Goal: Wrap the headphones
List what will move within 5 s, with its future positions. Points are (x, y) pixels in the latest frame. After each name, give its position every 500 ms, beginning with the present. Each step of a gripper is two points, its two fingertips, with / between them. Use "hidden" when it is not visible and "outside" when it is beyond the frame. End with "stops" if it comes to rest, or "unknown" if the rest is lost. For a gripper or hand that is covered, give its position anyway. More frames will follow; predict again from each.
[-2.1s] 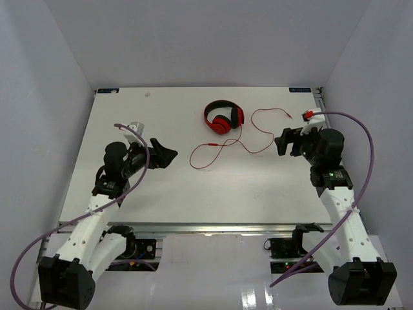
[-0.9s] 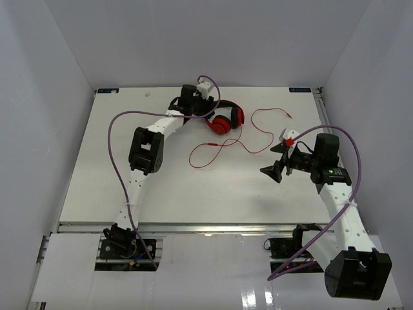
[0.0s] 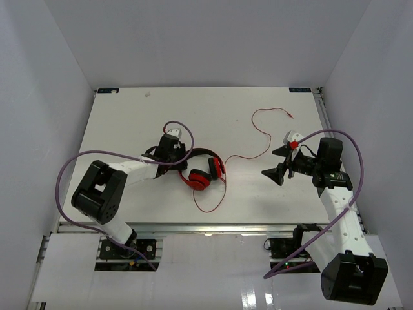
red and black headphones: (202, 169) (201, 177) (200, 182) (200, 183) (200, 183) (200, 183) (202, 181) (201, 132) (201, 98) (201, 62) (199, 60)
red headphone cable: (240, 159) (245, 162) (248, 163) (248, 163) (248, 163) (248, 163) (249, 162) (249, 145) (249, 128) (242, 111) (240, 111)
robot's left gripper: (177, 163)/(186, 163) (193, 141)/(203, 148) (187, 146)/(198, 155) (162, 154)/(176, 152) (170, 182)/(182, 179) (177, 182)/(185, 182) (180, 180)/(180, 180) (177, 132)/(177, 132) (175, 106)/(175, 106) (177, 70)/(178, 70) (173, 66)/(173, 66)
robot's right gripper: (261, 171)/(271, 152) (262, 170)/(272, 152) (262, 170)/(272, 152) (262, 171)/(272, 152) (262, 172)/(271, 153) (262, 172)/(272, 154) (261, 179)/(268, 159) (243, 162)/(247, 142) (216, 122)/(222, 105) (207, 145)/(208, 135) (206, 156)/(205, 136)

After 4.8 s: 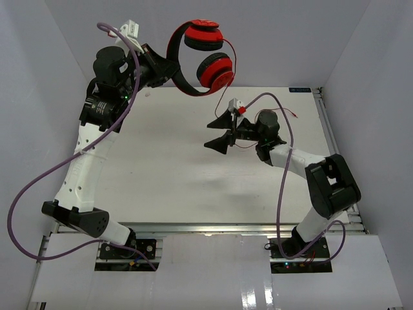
red and black headphones: (202, 57) (194, 64) (194, 70) (171, 47) (162, 36) (201, 88) (214, 133) (221, 139) (227, 115) (226, 85) (220, 88)
red headphone cable: (241, 108) (240, 115) (242, 119) (227, 115) (218, 115) (238, 130) (234, 139) (235, 131) (235, 120) (231, 114) (235, 112)
robot's left gripper: (177, 64)/(178, 64) (168, 72)/(169, 72) (169, 76)/(170, 76) (158, 67)/(159, 67) (148, 55)/(148, 54) (180, 77)/(181, 77) (188, 129)/(189, 130) (205, 132)/(205, 132) (207, 109)/(207, 109) (202, 75)/(202, 75) (189, 72)/(189, 72)
robot's right gripper: (203, 144)/(206, 126) (218, 158)/(218, 136) (215, 135)/(224, 117) (209, 164)/(211, 152) (211, 172)/(211, 172) (218, 145)/(218, 145) (240, 106)/(240, 106) (253, 102)/(253, 102) (229, 130)/(229, 130) (220, 137)/(220, 137) (229, 134)/(229, 134)

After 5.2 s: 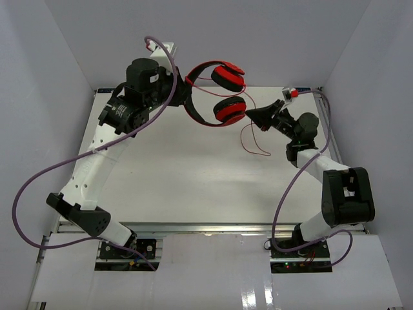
red and black headphones: (217, 94) (211, 130) (209, 115) (214, 93) (217, 87) (222, 72) (205, 57) (204, 82) (215, 126) (202, 112) (200, 104)
red headphone cable: (239, 111) (244, 117) (248, 117) (247, 123) (242, 129) (239, 124) (223, 116) (210, 127) (227, 152) (221, 148) (224, 145)
robot's left gripper: (190, 91)/(191, 91) (185, 131)/(186, 131) (181, 112)/(182, 112) (185, 87)/(186, 88) (187, 84)/(188, 84) (194, 72)/(194, 72) (167, 55)/(167, 55) (173, 87)/(174, 87) (194, 129)/(195, 129) (176, 109)/(176, 109) (174, 105)/(174, 105)
robot's right gripper: (246, 111)/(246, 111) (258, 96)/(259, 96) (262, 105)/(262, 105) (226, 145)/(226, 145) (219, 152)/(219, 147) (215, 164)/(214, 159) (216, 180)/(215, 168) (218, 151)/(218, 149) (233, 109)/(233, 107) (243, 152)/(247, 129) (228, 160)/(227, 140)

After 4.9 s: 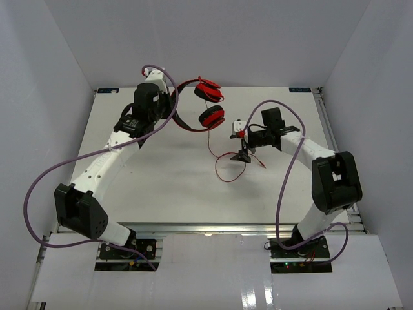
red and black headphones: (201, 105) (194, 98) (190, 80) (214, 103) (217, 131) (218, 136) (222, 133) (228, 110) (228, 107) (226, 69) (189, 45)
red headphone cable: (225, 145) (222, 144) (216, 133) (230, 129) (234, 135) (233, 131) (230, 130) (230, 123) (230, 119) (224, 90) (192, 99)
robot's left gripper: (174, 105)/(175, 105) (167, 99)/(167, 99) (164, 87)/(165, 87) (191, 108)/(191, 108) (197, 127)/(197, 127) (199, 127)/(199, 127) (203, 123)/(203, 123) (205, 103)/(205, 103) (204, 103)/(204, 103) (196, 69)/(197, 69) (161, 51)/(162, 51)
robot's right gripper: (230, 159)/(229, 139) (227, 159)/(227, 146) (228, 154)/(228, 154) (227, 111)/(227, 110) (234, 97)/(234, 96) (240, 97)/(240, 97) (235, 112)/(236, 112) (222, 128)/(222, 126) (216, 137)/(215, 134) (206, 160)/(205, 157) (206, 170)/(206, 169)

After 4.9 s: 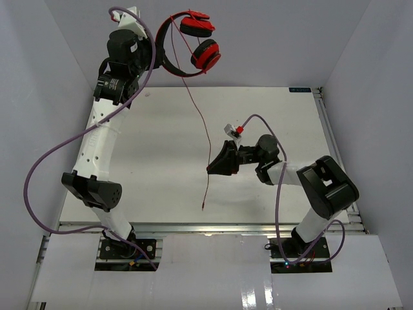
red and black headphones: (191, 44) (187, 57) (185, 73) (187, 89) (196, 118) (205, 139) (211, 130) (216, 112) (221, 99) (223, 90) (217, 84)
red headphone cable: (194, 97) (191, 98) (191, 96) (192, 101) (199, 120) (207, 133) (212, 126) (214, 116) (217, 101) (218, 91) (214, 88)
robot's left gripper: (163, 50)/(164, 50) (159, 74)/(160, 74) (155, 70)/(156, 70) (160, 90)/(161, 90) (174, 114)/(174, 114) (185, 136)/(185, 136) (190, 119)/(191, 119) (193, 107)/(194, 107) (201, 95)/(201, 95) (200, 81)/(200, 81) (190, 78)/(191, 78)
robot's right gripper: (206, 171)/(206, 169) (208, 170)/(208, 170) (211, 152)/(211, 152) (216, 122)/(216, 121) (217, 106)/(217, 105) (226, 92)/(226, 92) (226, 109)/(227, 109) (217, 132)/(217, 132) (213, 124)/(213, 124) (211, 129)/(211, 129) (216, 133)/(216, 132)

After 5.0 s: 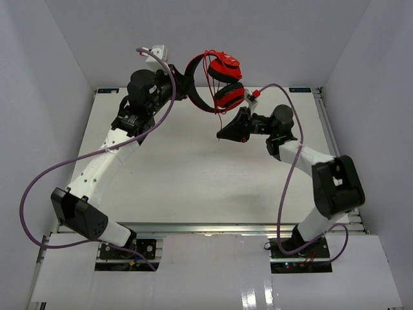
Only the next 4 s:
red and black headphones: (217, 83) (214, 97) (212, 121) (211, 143) stops
red headphone cable: (214, 87) (213, 102) (211, 125) (210, 145) (212, 145) (213, 144) (216, 149) stops
robot's left gripper: (191, 78)/(192, 78) (190, 95)/(190, 95) (189, 124)/(189, 124) (191, 143)/(191, 143) (193, 143)/(194, 143) (191, 144)/(195, 144) (188, 143)/(198, 144) (181, 130)/(199, 130) (165, 142)/(182, 148)
robot's right gripper: (216, 134)/(216, 134) (218, 131)/(219, 130) (215, 150)/(215, 149) (210, 162)/(210, 161) (210, 161)/(211, 160) (208, 157)/(211, 154) (205, 152)/(209, 146) (214, 150)/(219, 136) (252, 144)/(271, 134)

